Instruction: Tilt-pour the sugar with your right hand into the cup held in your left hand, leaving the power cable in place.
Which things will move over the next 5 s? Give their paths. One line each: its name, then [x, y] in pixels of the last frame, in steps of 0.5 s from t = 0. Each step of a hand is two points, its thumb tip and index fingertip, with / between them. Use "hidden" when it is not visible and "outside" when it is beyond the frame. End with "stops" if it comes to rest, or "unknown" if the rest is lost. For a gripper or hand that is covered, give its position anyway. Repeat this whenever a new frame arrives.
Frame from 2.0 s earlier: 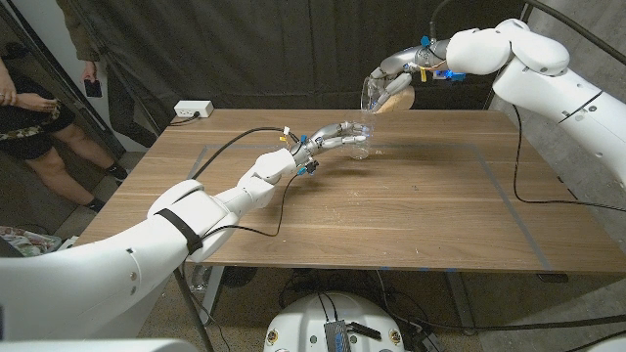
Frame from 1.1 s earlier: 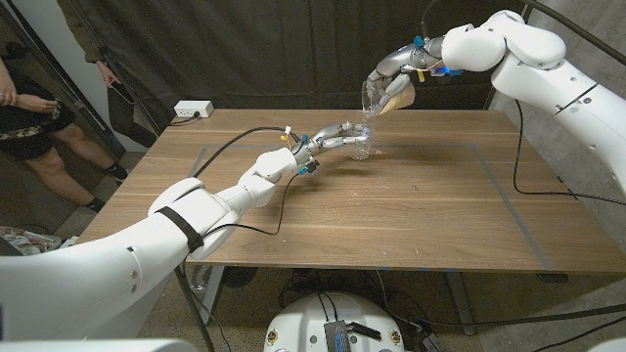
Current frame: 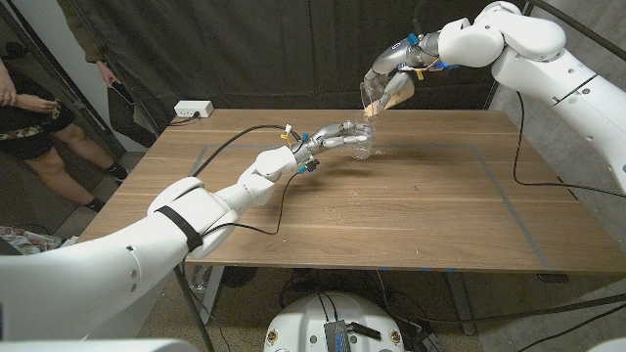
clear plastic cup: [361, 135] [361, 135] [362, 136] [362, 136] [362, 136] [363, 136] [364, 136] [362, 136] [357, 133] [351, 130] [346, 127]
clear plastic cup: [385, 94] [385, 93] [385, 93] [385, 92] [385, 91] [384, 91] [384, 89] [390, 79] [397, 71] [406, 65] [415, 58]
light brown sugar: [393, 99] [381, 112] [368, 126] [362, 135] [361, 142] [362, 145] [363, 146] [360, 145] [356, 143] [350, 139] [345, 136]
left robot hand: [367, 139]/[369, 128] [367, 139]/[368, 129] [368, 140]/[368, 129] [368, 140]/[368, 129] [369, 140]/[368, 129] [370, 140]/[369, 129] [370, 140]/[370, 129] [368, 140]/[368, 129] [363, 139]/[363, 127] [357, 137]/[357, 125] [352, 135]/[352, 123]
right robot hand: [375, 112]/[370, 97] [377, 112]/[371, 98] [379, 112]/[371, 98] [380, 111]/[371, 98] [380, 110]/[371, 98] [379, 109]/[370, 98] [379, 106]/[371, 95] [382, 97]/[375, 81] [384, 90]/[380, 71] [392, 78]/[390, 62] [400, 67]/[401, 52]

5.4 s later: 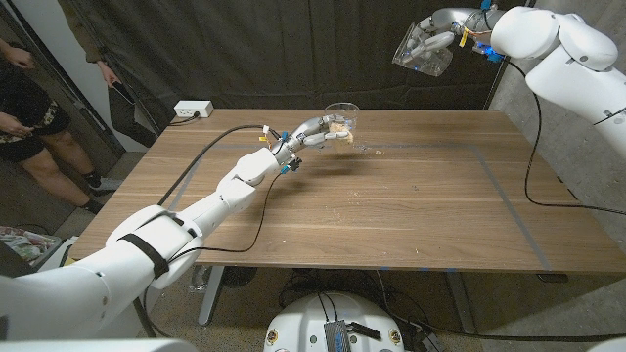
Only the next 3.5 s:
clear plastic cup: [341, 124] [337, 122] [334, 118] [329, 114] [324, 110] [319, 105] [314, 102] [308, 101]
clear plastic cup: [422, 53] [432, 52] [439, 57] [444, 63] [446, 71] [445, 79] [445, 84] [446, 91]
light brown sugar: [340, 133] [336, 131] [333, 127] [330, 123] [325, 119] [320, 115] [315, 112] [311, 111]
left robot hand: [347, 134]/[347, 121] [344, 132]/[342, 119] [341, 129]/[338, 115] [337, 125]/[333, 111] [333, 120]/[328, 107] [328, 115]/[322, 102] [324, 112]/[317, 99] [319, 111]/[311, 99]
right robot hand: [406, 58]/[410, 44] [416, 54]/[421, 41] [424, 58]/[428, 46] [431, 62]/[435, 51] [432, 67]/[439, 57] [432, 73]/[439, 65] [434, 77]/[442, 69] [436, 81]/[444, 74]

